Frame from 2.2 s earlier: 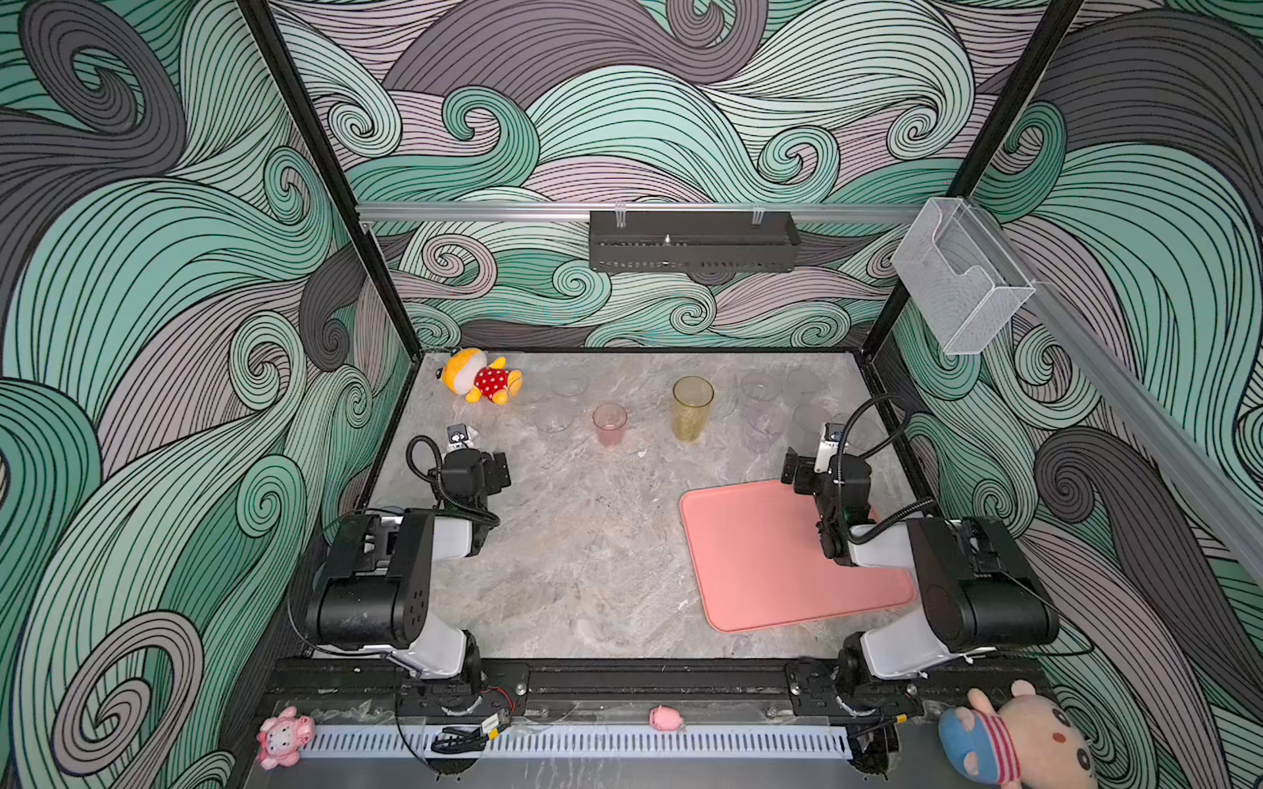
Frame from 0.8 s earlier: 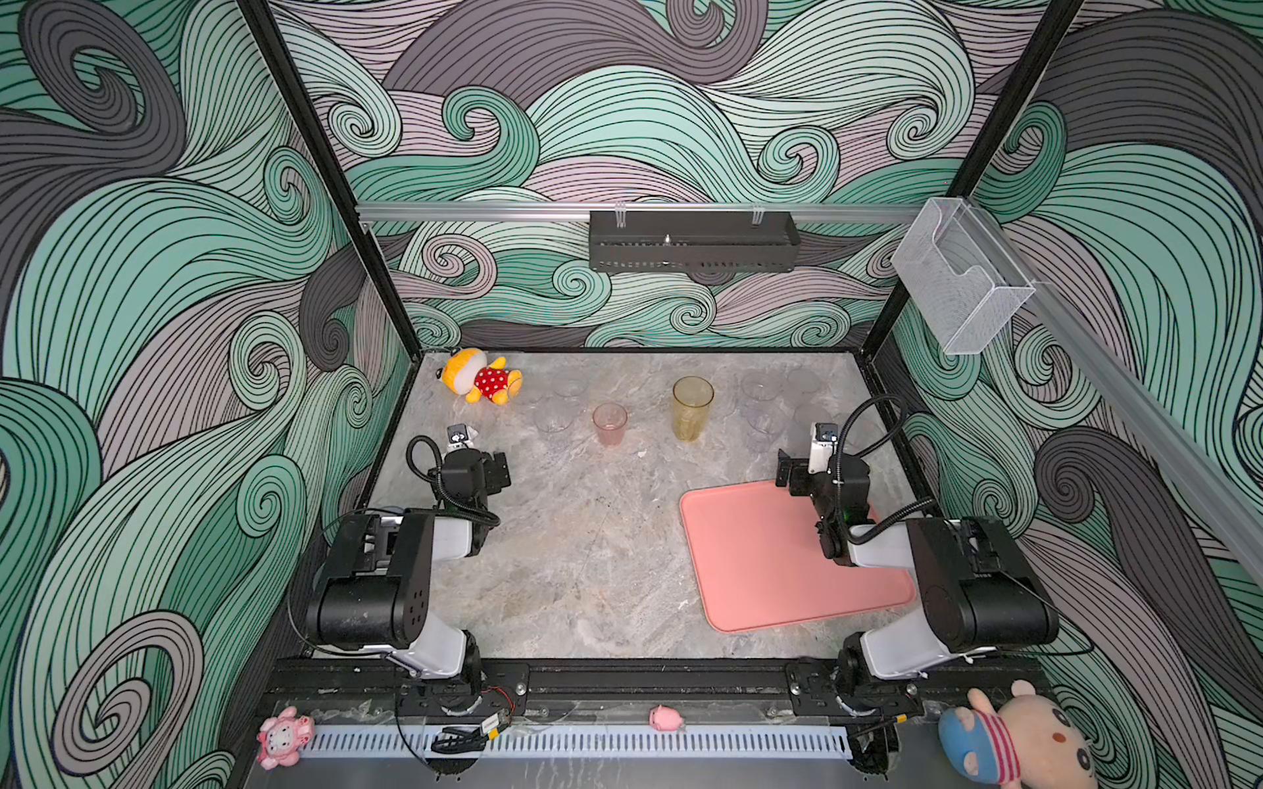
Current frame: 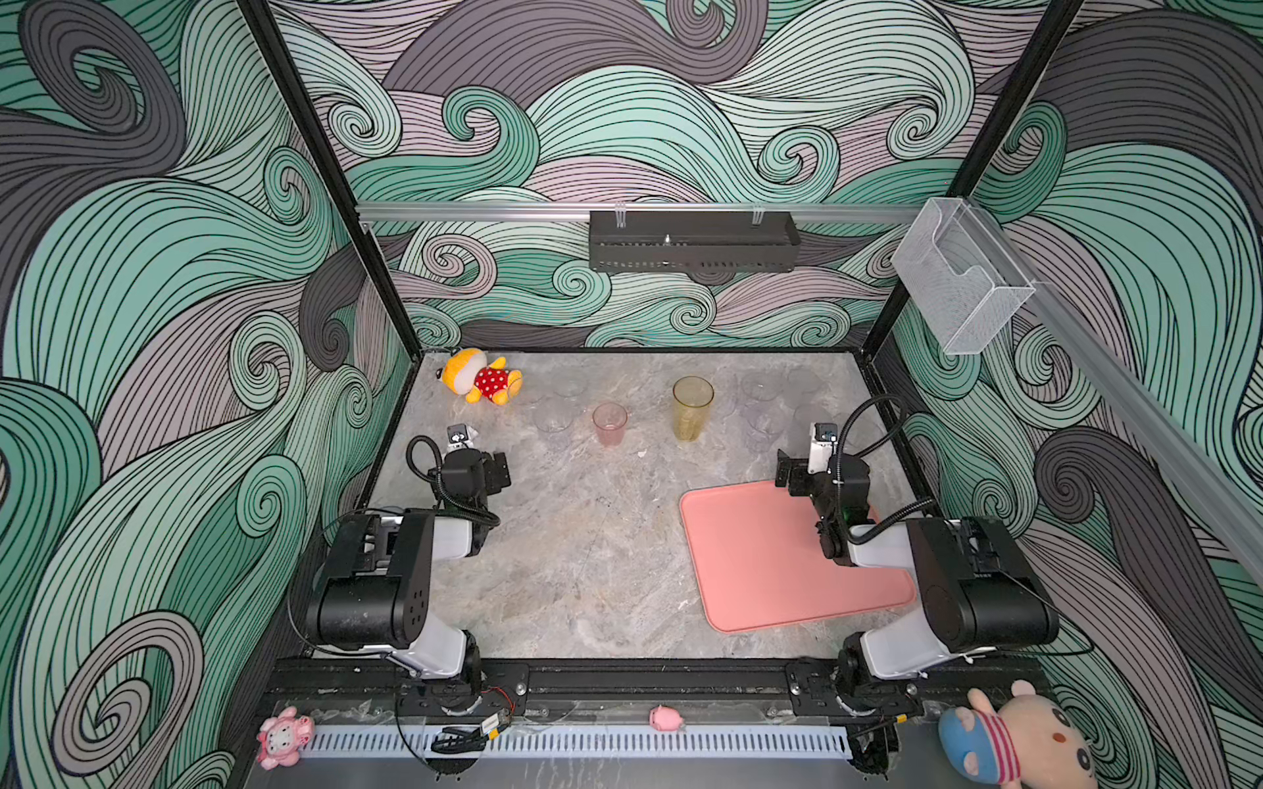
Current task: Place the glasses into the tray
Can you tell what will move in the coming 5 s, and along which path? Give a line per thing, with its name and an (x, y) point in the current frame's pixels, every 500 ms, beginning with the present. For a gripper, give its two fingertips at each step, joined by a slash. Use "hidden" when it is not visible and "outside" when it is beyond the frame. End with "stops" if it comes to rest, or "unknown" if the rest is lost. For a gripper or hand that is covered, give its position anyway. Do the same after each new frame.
pink tray: (793, 550) (793, 550) (793, 550) (793, 550) (793, 550) (793, 550) (793, 550) (793, 550) (776, 544) (732, 530) (701, 521)
robot's left gripper: (448, 462)/(493, 452) (448, 462)/(493, 452) (449, 455)/(496, 445) (450, 442)/(500, 432) (446, 419)/(497, 401) (474, 416)/(515, 401) (535, 465)/(574, 465) (540, 508)/(578, 509) (525, 500)/(563, 497) (501, 494)/(537, 487) (496, 502)/(531, 493)
robot's right gripper: (779, 452)/(825, 451) (779, 452)/(826, 451) (782, 450)/(828, 450) (781, 431)/(831, 431) (786, 418)/(826, 434) (765, 460)/(800, 469) (715, 523)/(742, 524) (684, 551)/(699, 550) (680, 542)/(683, 542) (631, 523)/(632, 523) (588, 500)/(593, 501)

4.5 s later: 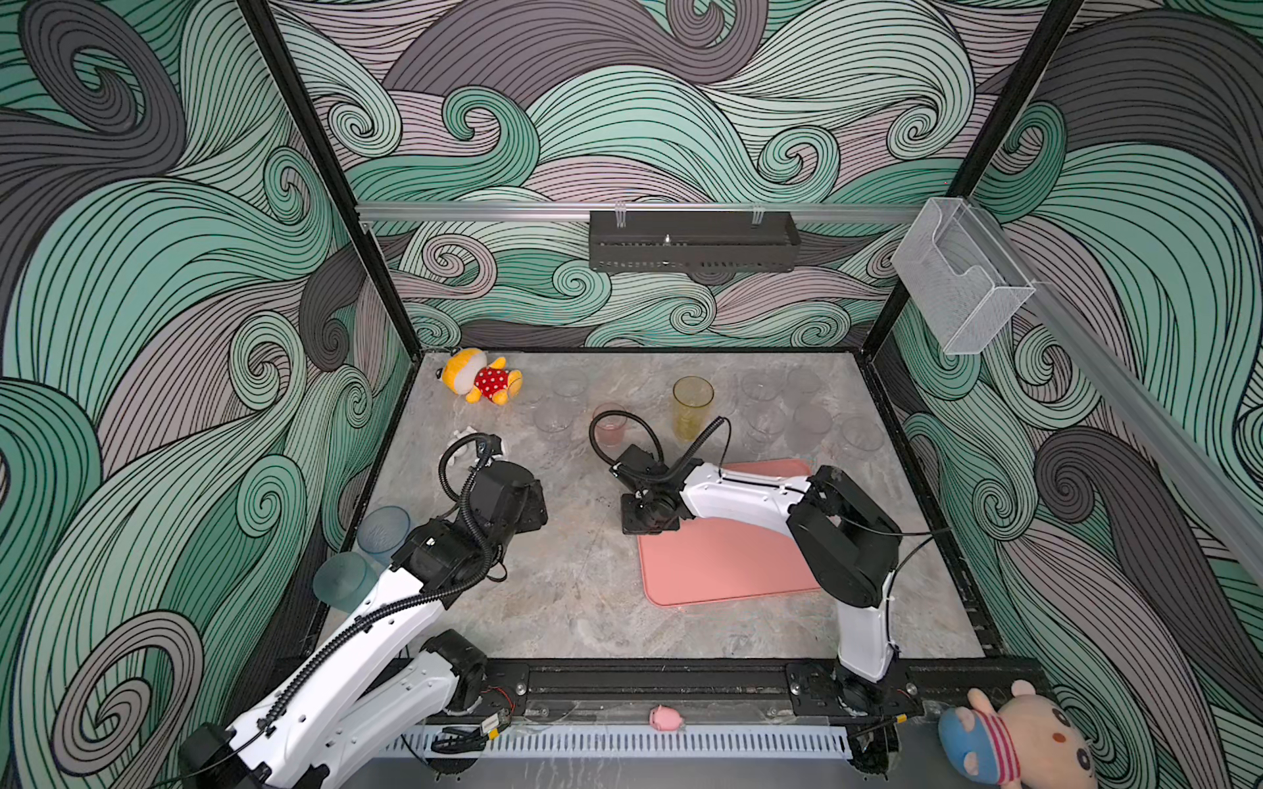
pink tray: (734, 531) (703, 521) (689, 517) stops
tall blue glass: (393, 540) (393, 540) hidden hidden (393, 540) (393, 540) (396, 538) (487, 470) (551, 455) (604, 458) (607, 458)
robot's left gripper: (502, 494)/(538, 487) (497, 501)/(532, 493) (438, 499)/(477, 485) (398, 518)/(429, 498) (391, 518)/(415, 498) (400, 515)/(409, 507) (409, 513)/(410, 512) (479, 453)/(481, 453) (610, 443)/(610, 443) (625, 445)/(626, 445) (626, 447)/(633, 448)
robot's right gripper: (636, 525)/(637, 525) (590, 502)/(594, 502) (606, 491)/(627, 491) (633, 522)/(654, 520) (634, 526)/(654, 523) (638, 525)/(658, 522) (638, 523)/(658, 520) (663, 507)/(683, 506) (709, 502)/(730, 504) stops

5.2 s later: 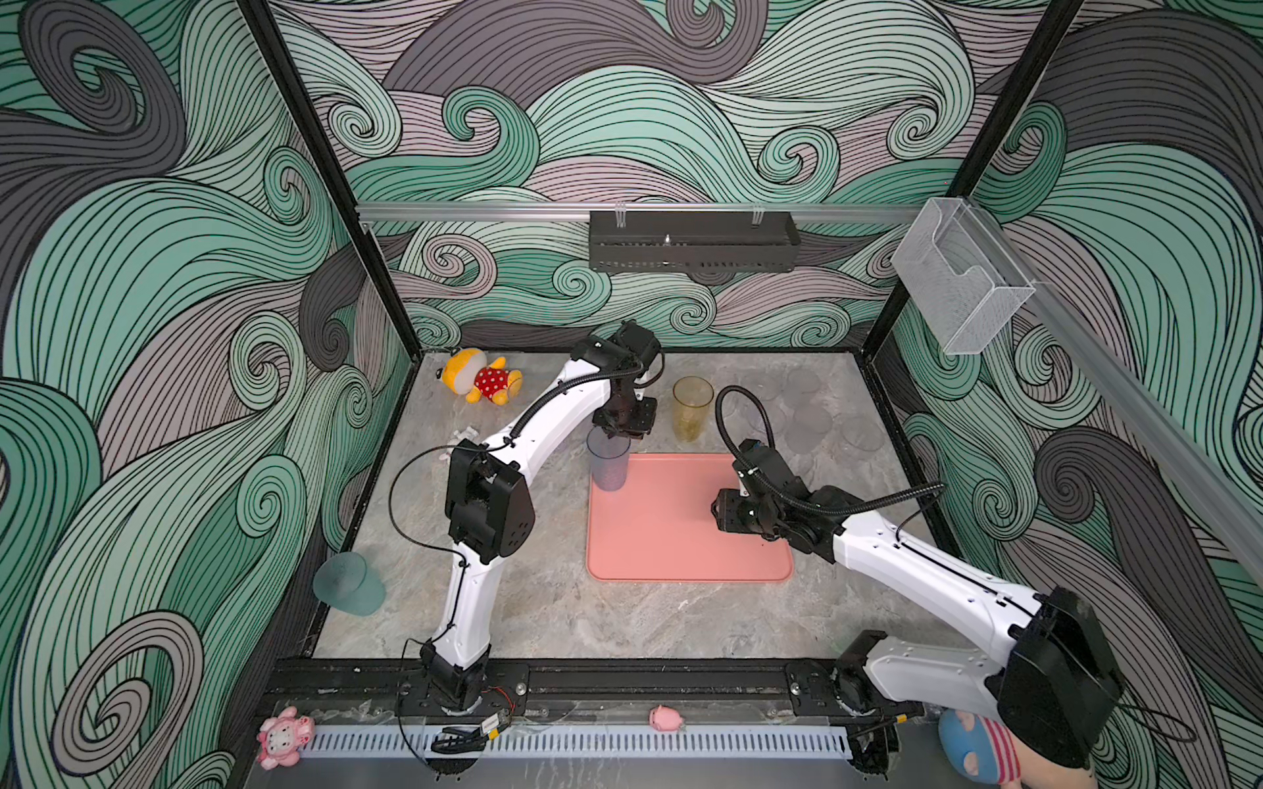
tall yellow glass: (691, 406) (691, 406) (691, 406) (693, 404) (699, 399) (703, 392) (676, 466) (634, 512) (616, 502) stops
robot's left gripper: (631, 434)/(643, 436) (555, 440)/(580, 445) (540, 478)/(569, 479) (544, 492)/(574, 492) (543, 492)/(572, 492) (513, 486)/(549, 482) (490, 493)/(529, 482) (494, 498)/(532, 486) stops
robot's right gripper: (713, 508)/(734, 509) (723, 468)/(744, 470) (718, 395)/(737, 400) (707, 394)/(720, 397) (711, 400)/(713, 400) (726, 385)/(728, 385) (710, 452)/(712, 451) (654, 495)/(656, 494) (632, 484)/(634, 483) (624, 485)/(637, 479) (637, 487)/(657, 480)

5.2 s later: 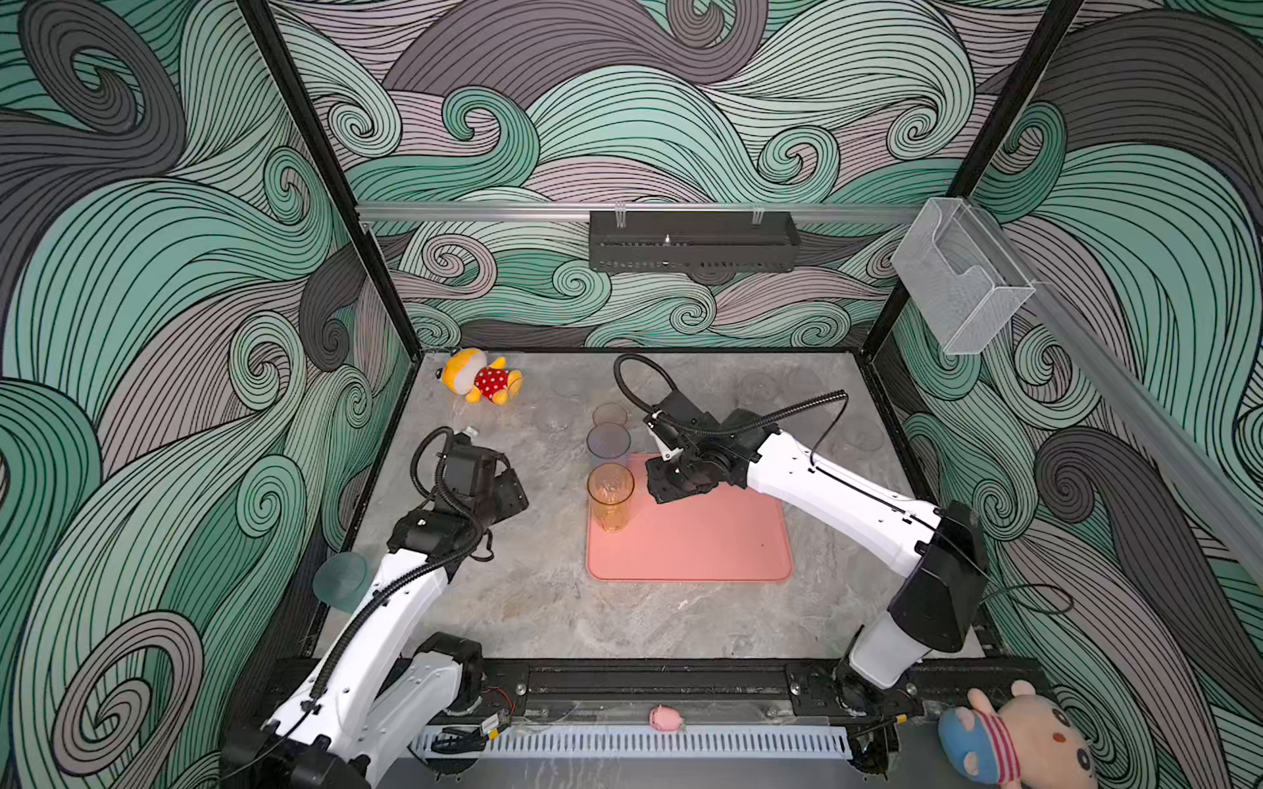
frosted teal glass: (349, 582) (349, 582) (349, 582) (349, 582) hidden hidden (481, 527) (512, 531) (535, 533) (547, 535) (547, 535)
robot's left gripper: (485, 496)/(518, 482) (393, 505)/(430, 478) (345, 541)/(378, 504) (345, 558)/(365, 528) (357, 563)/(367, 542) (384, 547)/(384, 546) (483, 507)/(483, 507) (560, 539)/(561, 538) (561, 528)/(575, 521) (507, 484)/(526, 477) (467, 518)/(483, 506)
robot's right gripper: (650, 488)/(670, 483) (672, 494)/(693, 491) (672, 494)/(695, 491) (674, 491)/(697, 489) (677, 493)/(699, 491) (677, 494)/(699, 492) (675, 492)/(698, 491) (661, 501)/(684, 498) (651, 506)/(674, 502) (621, 502)/(645, 495) (553, 513)/(575, 499)

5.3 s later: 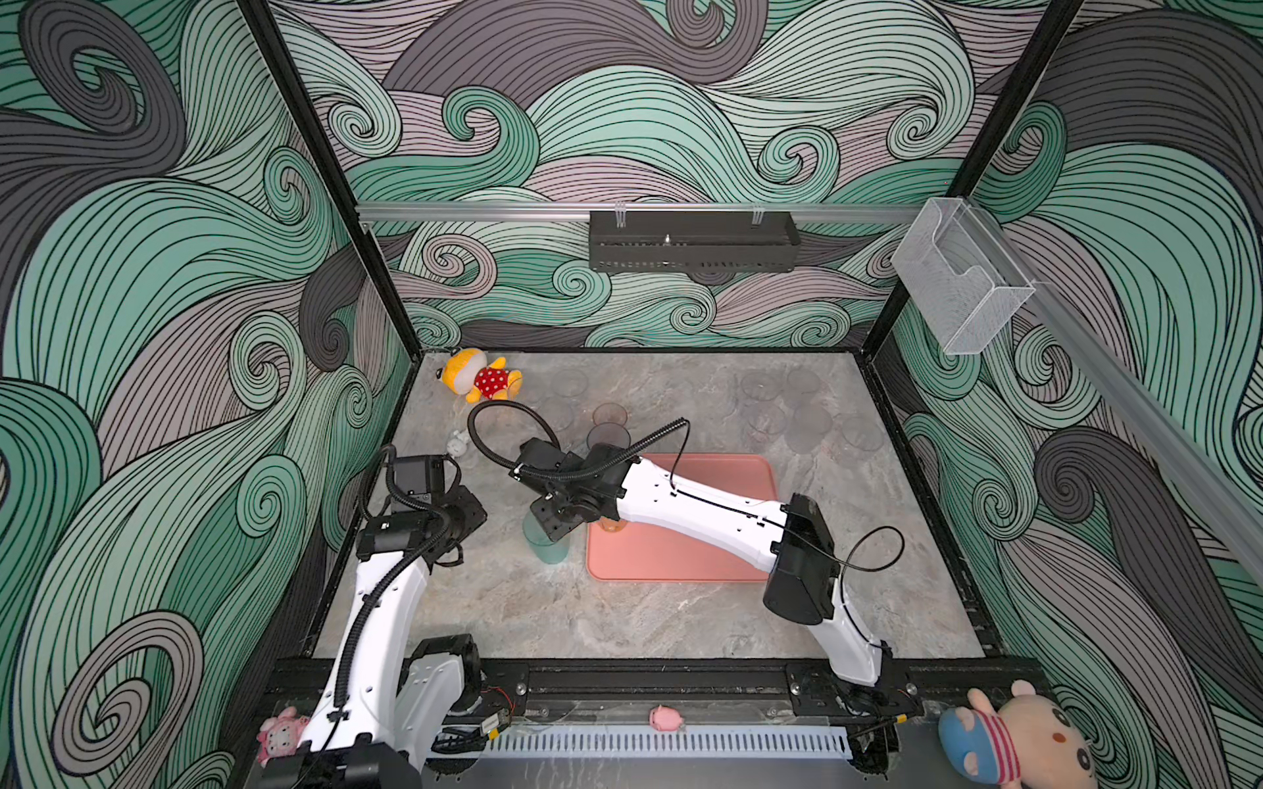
frosted teal glass: (547, 535) (547, 535) (539, 538) (574, 543) (631, 548) (617, 545) stops
robot's left gripper: (464, 519)/(478, 507) (465, 514)/(479, 502) (464, 514)/(478, 501) (462, 513)/(475, 501) (499, 518)/(514, 510) (499, 521)/(514, 512) (494, 520)/(509, 511) (492, 497)/(508, 489) (525, 463)/(544, 459) (524, 447)/(550, 444) (497, 435)/(524, 428)
robot's right gripper: (548, 518)/(569, 503) (549, 524)/(565, 511) (556, 518)/(557, 517) (599, 522)/(600, 521) (649, 530)/(650, 529) (640, 530)/(641, 529) (624, 533)/(639, 525) (655, 474)/(679, 468) (700, 478)/(723, 477) (696, 489)/(718, 489) (685, 486)/(711, 485)

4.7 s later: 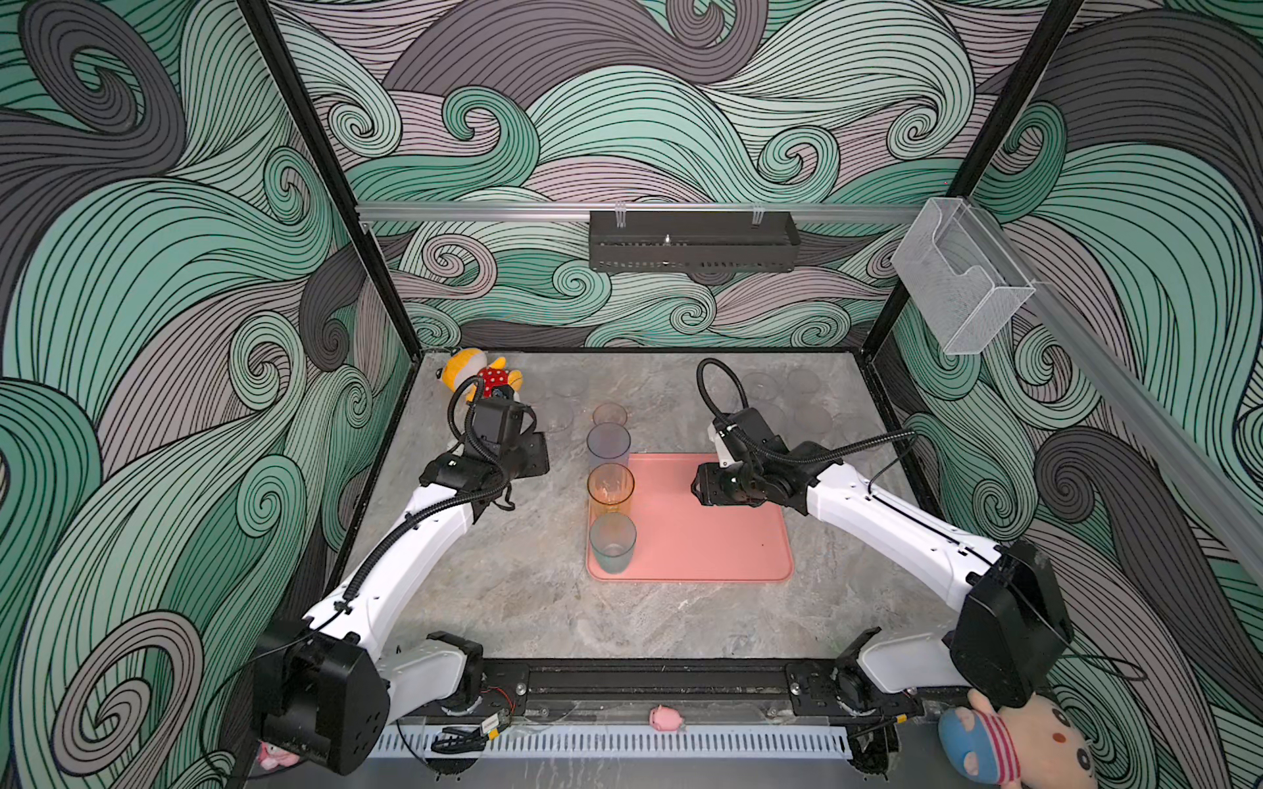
small clear glass: (556, 420) (556, 420) (556, 420) (556, 420) (556, 420) (555, 414) (575, 386) (633, 383) (671, 425) (667, 460) (670, 465)
robot's left gripper: (512, 448)/(542, 444) (505, 425)/(529, 417) (523, 423)/(542, 417) (530, 415)/(545, 412) (536, 420)/(539, 419) (535, 424)/(536, 424) (532, 382)/(534, 382) (628, 361)/(629, 362) (654, 419)/(655, 419) (651, 440)/(652, 441) (656, 440)/(660, 442)
robot's right gripper: (692, 489)/(715, 489) (680, 481)/(706, 480) (677, 479)/(703, 477) (671, 474)/(696, 472) (672, 478)/(697, 476) (671, 476)/(696, 474) (672, 475)/(697, 473) (700, 458)/(726, 459) (728, 459)/(753, 466) (724, 461)/(748, 469) (715, 470)/(739, 476)

